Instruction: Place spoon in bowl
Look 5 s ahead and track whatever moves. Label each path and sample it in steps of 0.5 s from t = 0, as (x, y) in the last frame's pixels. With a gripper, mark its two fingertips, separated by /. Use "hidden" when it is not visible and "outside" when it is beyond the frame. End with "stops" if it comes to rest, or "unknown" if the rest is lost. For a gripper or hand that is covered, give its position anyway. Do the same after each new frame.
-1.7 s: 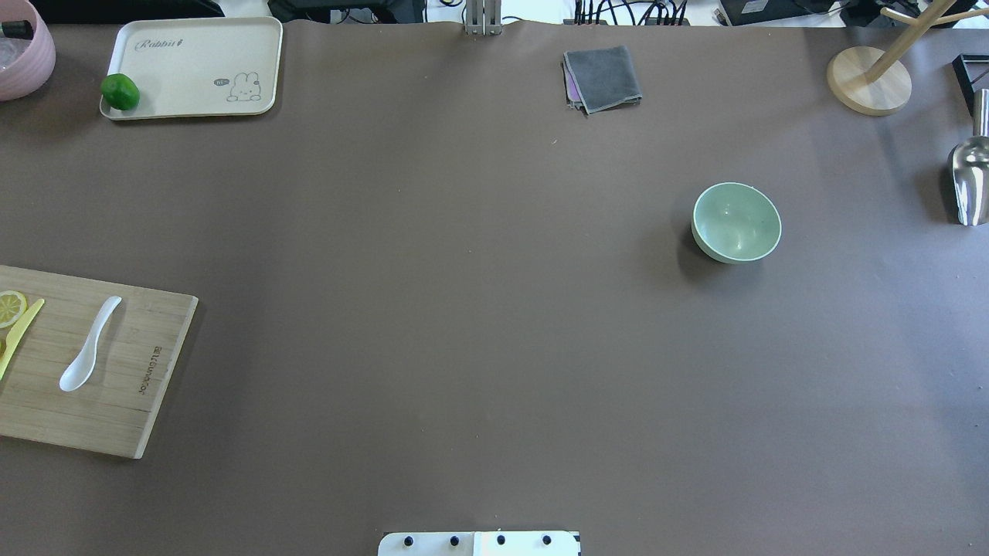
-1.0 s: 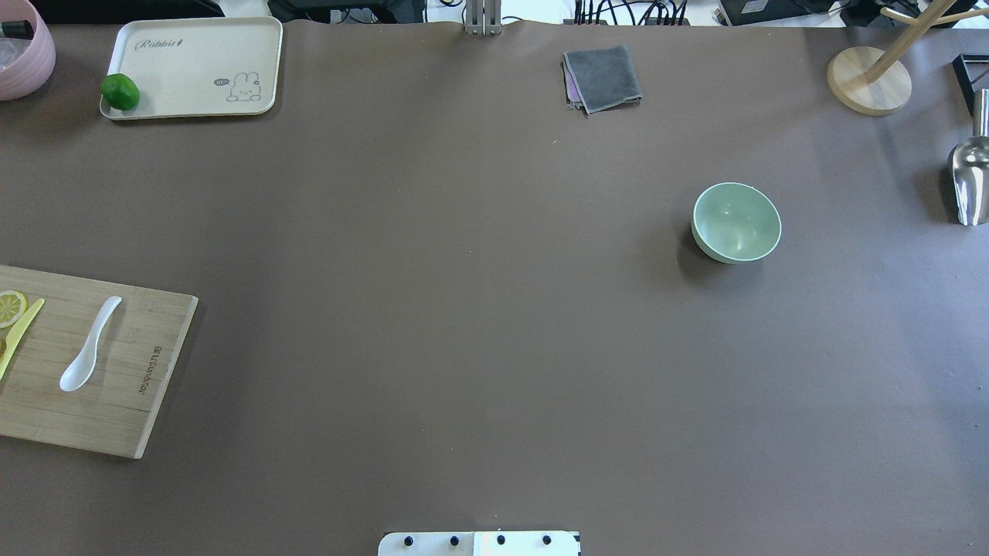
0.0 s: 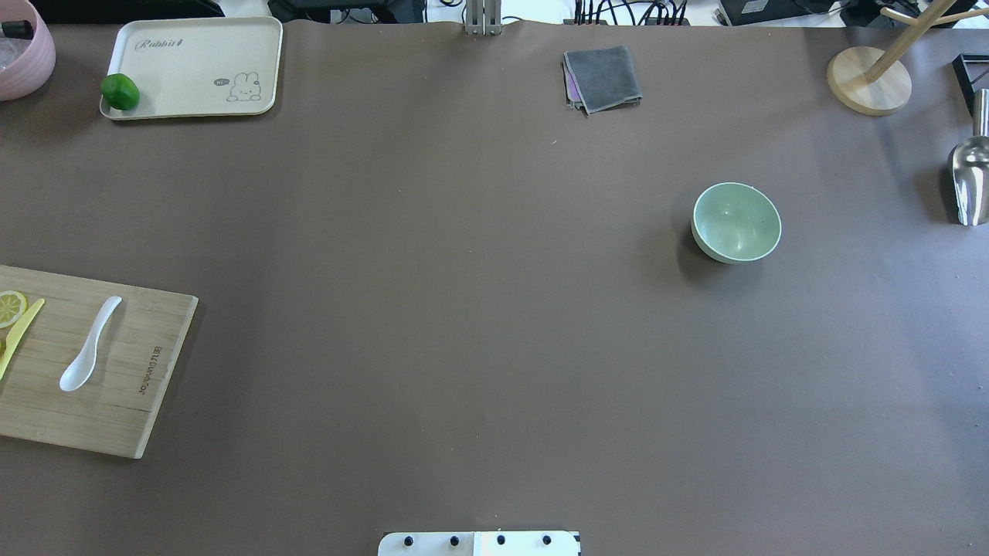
light green bowl: (736, 222) (736, 222) (736, 222) (736, 222) (736, 222) (736, 222) (736, 222) (736, 222) (722, 217) (651, 198) (569, 205)
robot's left gripper: outside outside outside outside outside outside/(30, 164) stops
robot's right gripper: outside outside outside outside (934, 188)/(987, 179) (800, 201)/(849, 186) (754, 212)/(800, 200) (745, 220)/(783, 214) (752, 216)/(755, 216) (693, 195)/(695, 195) (586, 210)/(588, 210)

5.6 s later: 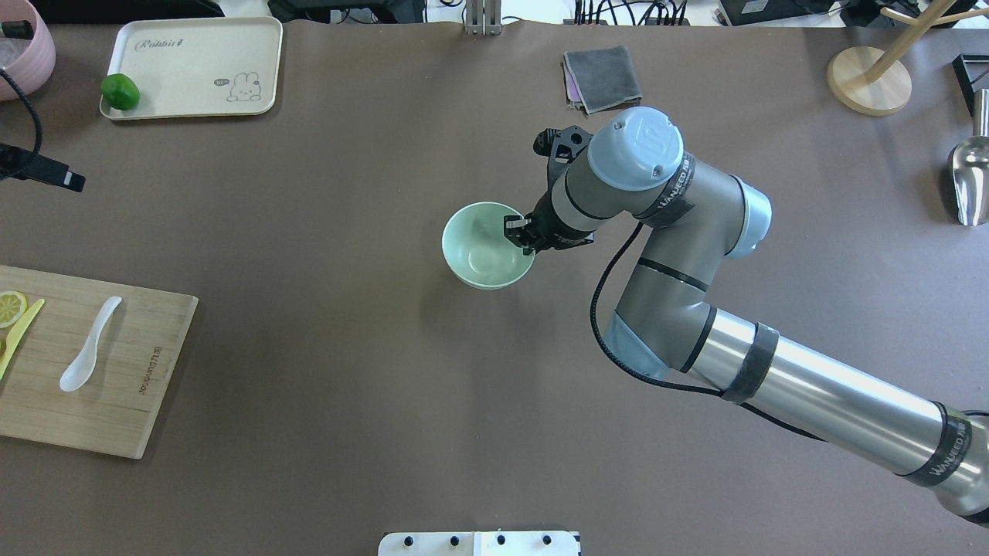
light green bowl: (488, 246) (465, 248) stops
white soup spoon: (88, 347) (88, 347) (88, 347) (88, 347) (90, 349) (93, 350) (95, 349) (111, 336) (197, 293) (325, 252) (436, 240)
robot's left gripper: (31, 171)/(83, 184) (104, 209)/(153, 220) (108, 231)/(156, 243) (68, 275)/(118, 284) (67, 308)/(120, 315) (87, 328)/(130, 335) (106, 335)/(118, 337) (120, 323)/(129, 325) (201, 275)/(210, 276) (340, 235)/(349, 234) (435, 222)/(445, 221)
robot's right gripper: (527, 247)/(529, 248) (503, 251)/(505, 251) (494, 250)/(505, 250) (477, 228)/(530, 233) (493, 226)/(548, 230) (496, 220)/(552, 226) (496, 217)/(552, 223) (497, 217)/(553, 223) (510, 211)/(565, 216) (582, 192)/(635, 194) (671, 187)/(721, 184)

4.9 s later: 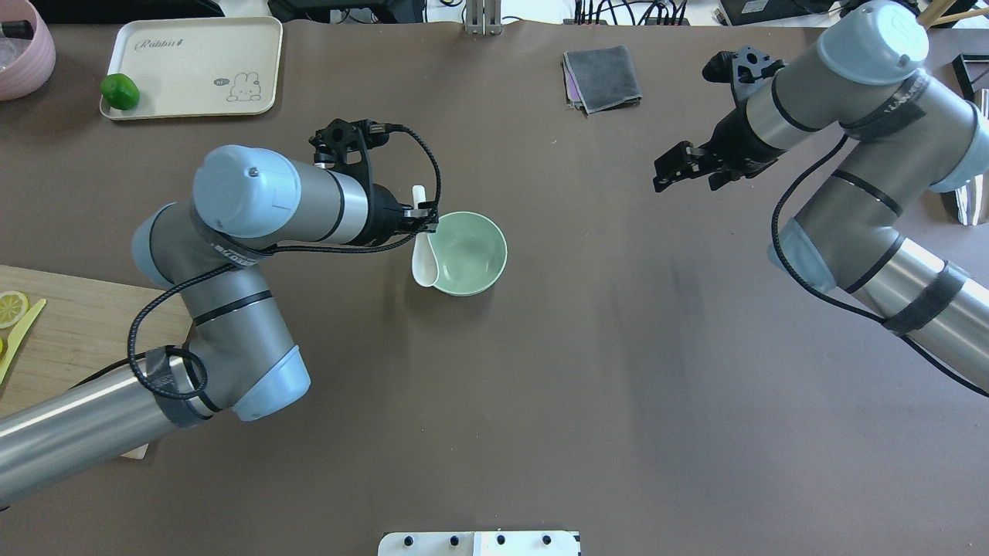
white soup spoon: (423, 244) (451, 245) (461, 245) stops
robot's left gripper: (422, 226)/(432, 225) (452, 216)/(462, 215) (449, 235)/(479, 232) (372, 199)/(433, 204) (226, 150)/(292, 163) (18, 117)/(88, 137) outside outside outside outside outside
robot's right gripper: (654, 186)/(705, 185) (691, 184)/(740, 181) (699, 172)/(748, 170) (759, 129)/(809, 129) (867, 139)/(918, 133) outside outside outside outside stops

